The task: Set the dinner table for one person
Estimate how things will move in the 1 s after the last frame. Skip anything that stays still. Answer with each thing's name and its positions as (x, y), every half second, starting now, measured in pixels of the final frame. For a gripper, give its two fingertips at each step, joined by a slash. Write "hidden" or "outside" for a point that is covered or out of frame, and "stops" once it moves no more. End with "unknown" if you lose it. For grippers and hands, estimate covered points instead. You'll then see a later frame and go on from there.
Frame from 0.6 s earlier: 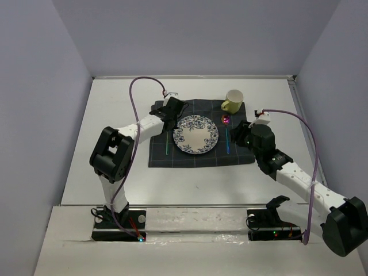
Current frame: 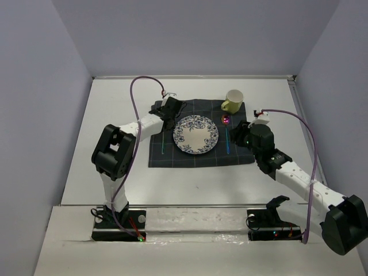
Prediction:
robot's left gripper: (165, 125)/(165, 125) (162, 126)/(170, 127) (151, 106)/(171, 105)
robot's right gripper: (230, 130)/(237, 131) (230, 130)/(237, 131) (234, 124)/(243, 125)

